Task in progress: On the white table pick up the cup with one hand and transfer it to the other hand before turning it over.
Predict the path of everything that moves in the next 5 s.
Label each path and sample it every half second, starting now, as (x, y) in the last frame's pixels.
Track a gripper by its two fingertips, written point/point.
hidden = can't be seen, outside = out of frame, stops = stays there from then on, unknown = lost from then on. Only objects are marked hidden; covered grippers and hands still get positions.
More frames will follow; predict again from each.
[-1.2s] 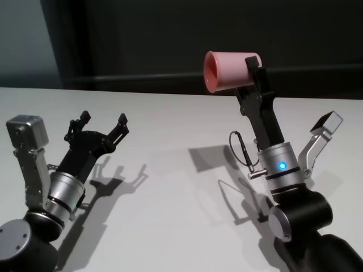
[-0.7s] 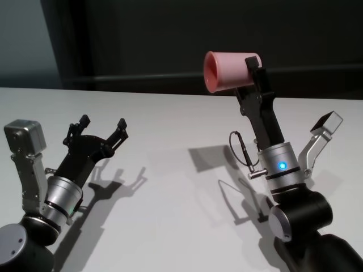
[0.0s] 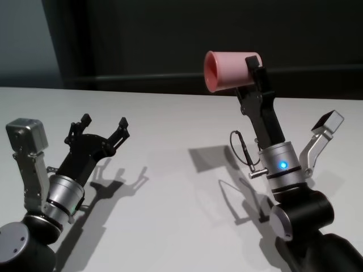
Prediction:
pink plastic cup: (232, 70) (226, 71) (212, 91) (195, 115) (187, 135) (187, 148) (187, 152) (186, 151) (185, 152) (186, 155) (187, 155)
robot's right gripper: (245, 55)/(234, 70) (235, 56)/(231, 70) (216, 73)/(223, 82) (193, 100)/(209, 101) (180, 124)/(199, 119) (177, 140)/(196, 131) (176, 143)/(195, 134) (174, 142)/(194, 132) (174, 145)/(194, 135) (175, 147)/(196, 137) (174, 143)/(199, 131)

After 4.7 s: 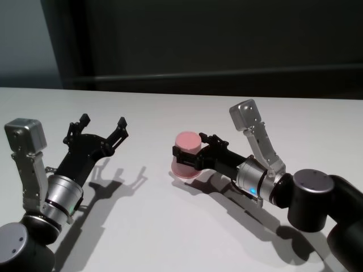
robot's right gripper: (175, 148)/(198, 136) (174, 136)/(200, 123) (185, 113)/(213, 99) (214, 106)/(246, 92) (240, 108)/(274, 96) (251, 115)/(286, 104) (254, 119)/(289, 109) (250, 123)/(284, 113) (246, 125)/(280, 115) stops

